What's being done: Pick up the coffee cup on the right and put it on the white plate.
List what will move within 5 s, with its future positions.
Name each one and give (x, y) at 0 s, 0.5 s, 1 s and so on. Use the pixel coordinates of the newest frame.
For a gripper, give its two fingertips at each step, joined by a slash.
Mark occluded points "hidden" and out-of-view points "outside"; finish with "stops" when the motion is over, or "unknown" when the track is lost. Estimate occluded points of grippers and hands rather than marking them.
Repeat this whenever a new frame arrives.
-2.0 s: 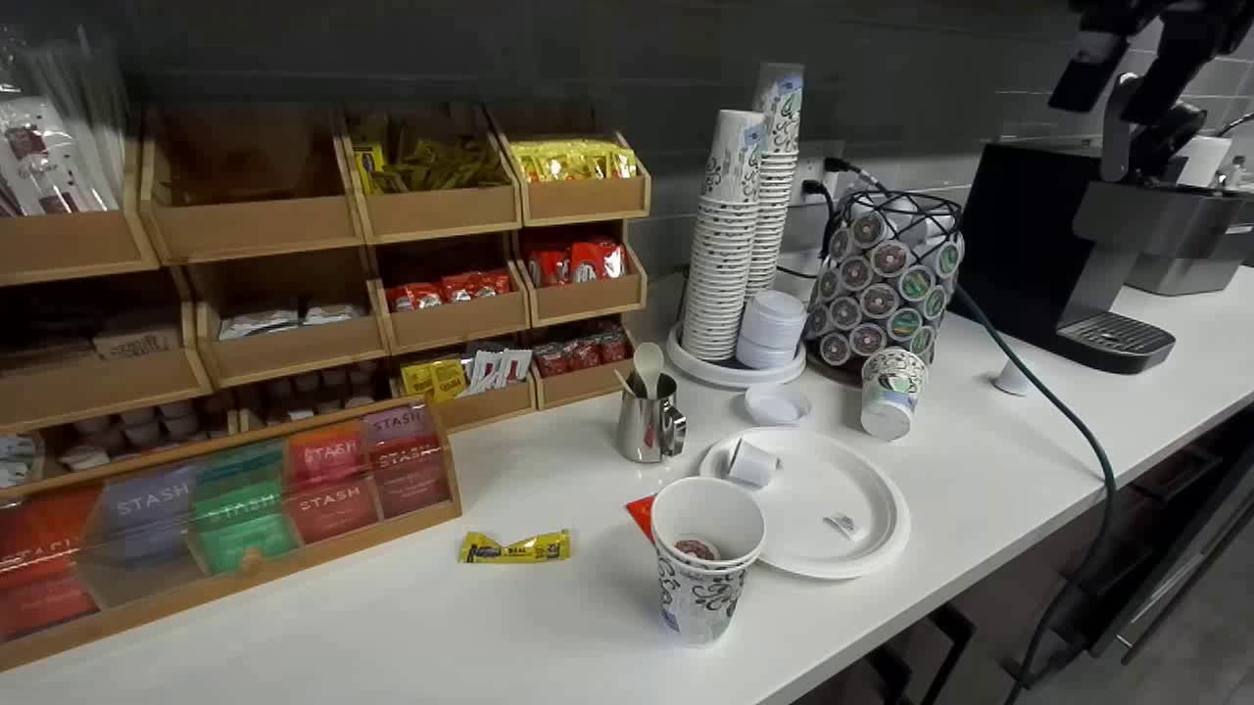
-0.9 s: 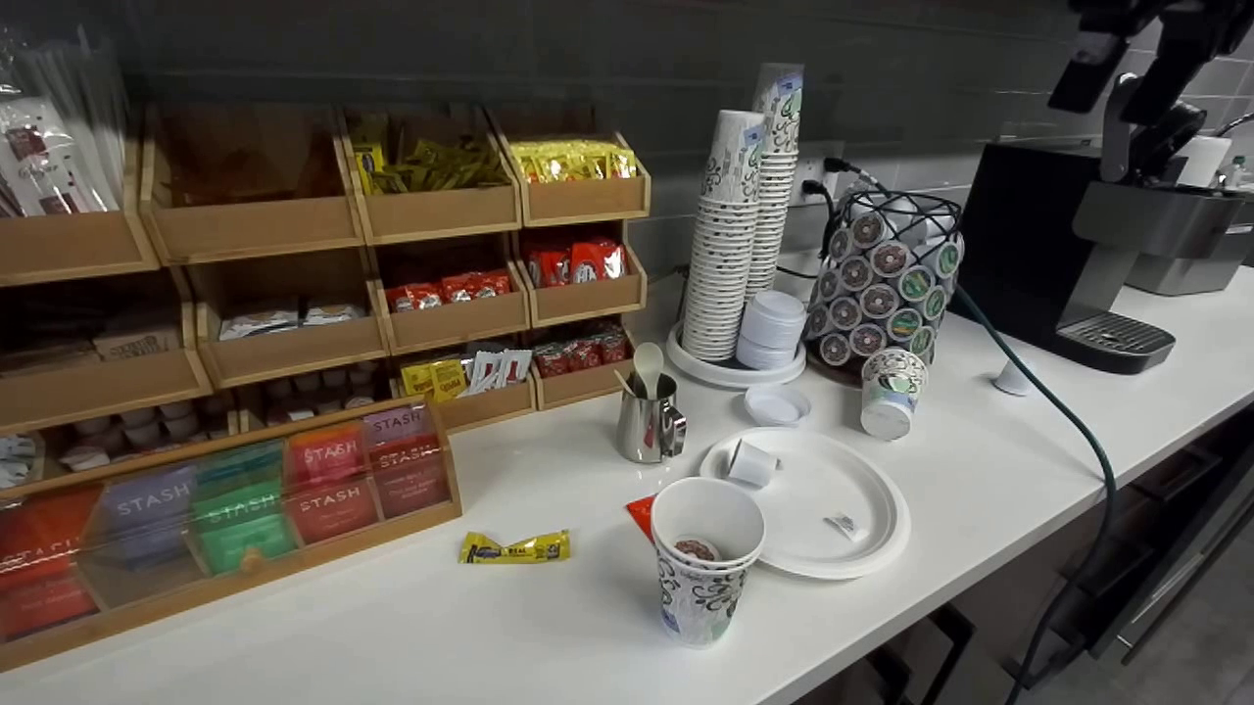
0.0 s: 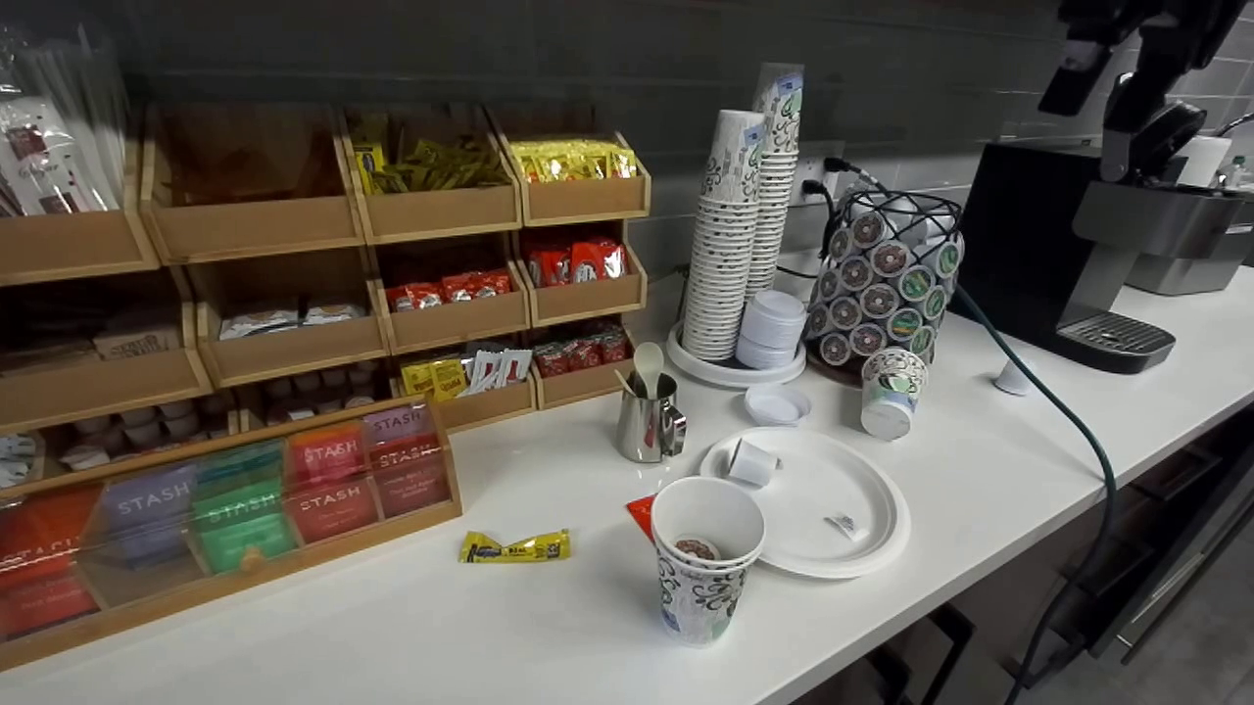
gripper: (1118, 133)/(1060, 119) (1121, 243)/(1072, 243) (1116, 263)/(1067, 265) (1066, 353)/(1030, 355) (1060, 399)/(1020, 401) (1057, 395)/(1017, 396) (1011, 381)/(973, 375) (950, 379)/(911, 371) (952, 368)/(912, 361) (939, 365)/(900, 358) (936, 363)/(897, 357)

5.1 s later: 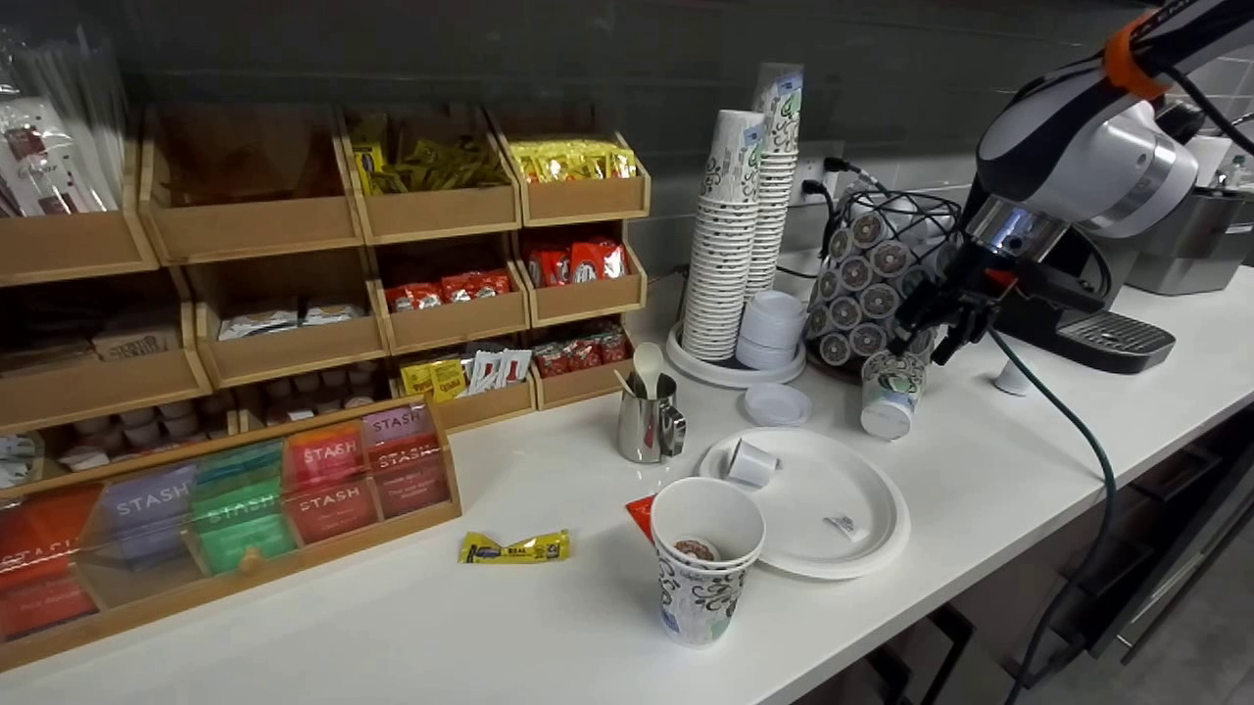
patterned paper coffee cup: (891, 392) (891, 392) (891, 392) (891, 392) (891, 392) (890, 392) (885, 392) (870, 392) stops
gripper: (936, 363)/(897, 357) (936, 363)/(897, 357) (936, 363)/(897, 357) (936, 363)/(897, 357) (936, 363)/(897, 357) (929, 364)/(891, 358) (923, 371)/(885, 370) (901, 381)/(878, 381) (918, 390)/(904, 393) (984, 402)/(946, 410) (977, 412)/(924, 420)

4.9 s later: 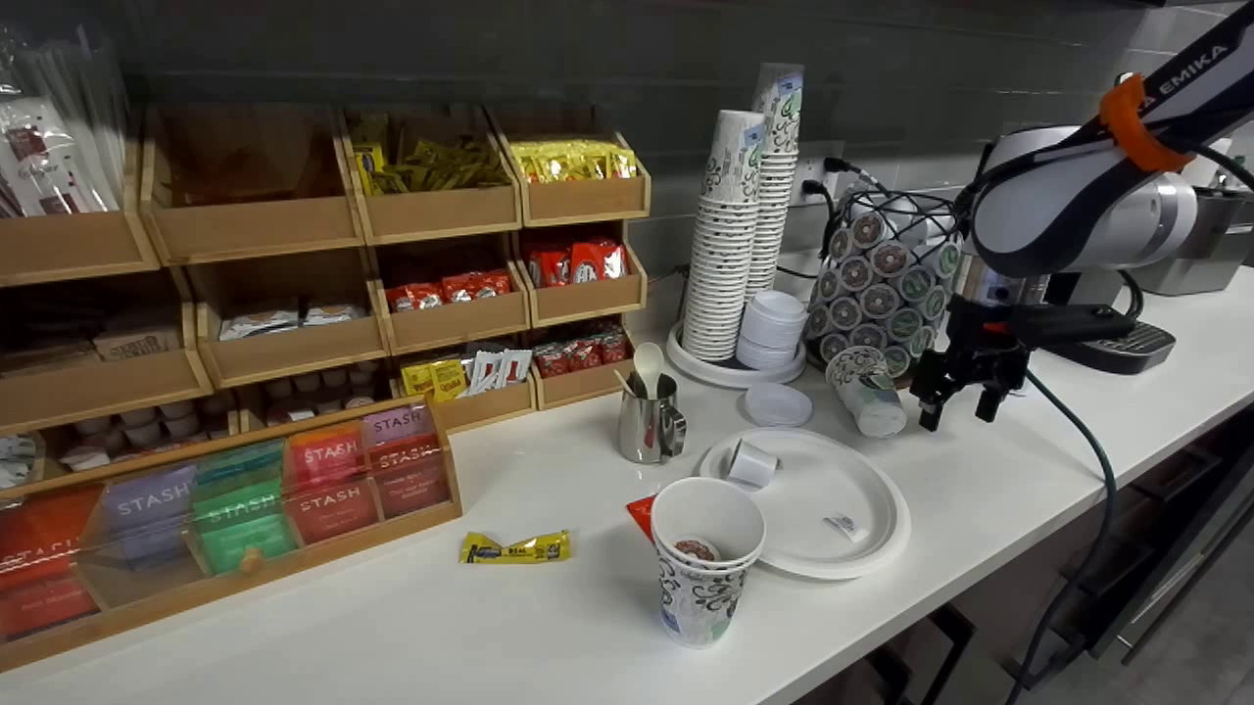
gripper: (983, 419)/(932, 429) (986, 388)/(928, 393) (964, 414)/(906, 424) (892, 436)/(845, 441) (922, 393)/(878, 394) (894, 385)/(848, 384) (902, 404)/(849, 403) (910, 395)/(848, 387) (886, 417)/(821, 410) (875, 410)/(814, 407) (874, 415)/(834, 416)

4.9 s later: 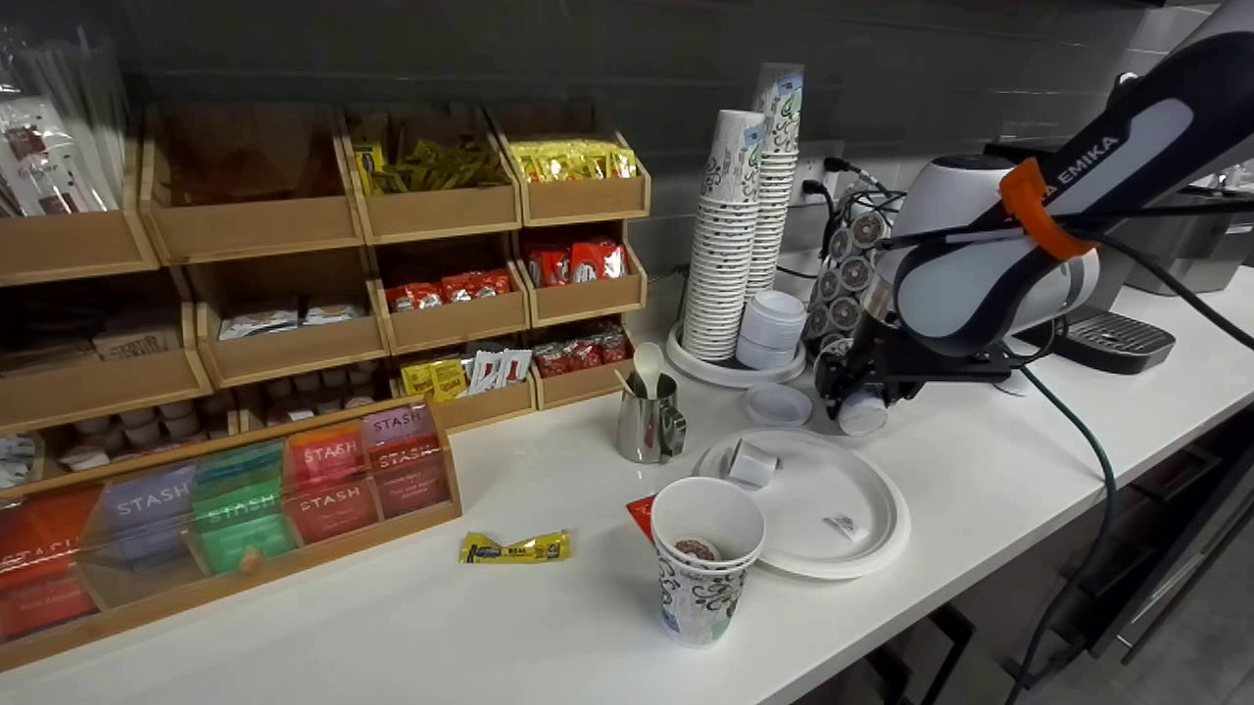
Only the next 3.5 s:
patterned paper coffee cup: (848, 388) (866, 376) (879, 368) (846, 366) (823, 354) (837, 348) (826, 401) (788, 492)
gripper: (872, 416)/(832, 416) (888, 402)/(856, 405) (902, 399)/(879, 405) (870, 404)/(856, 411) (832, 389)/(833, 400) (838, 394)/(863, 410) (833, 376)/(866, 395) (818, 359)/(844, 383)

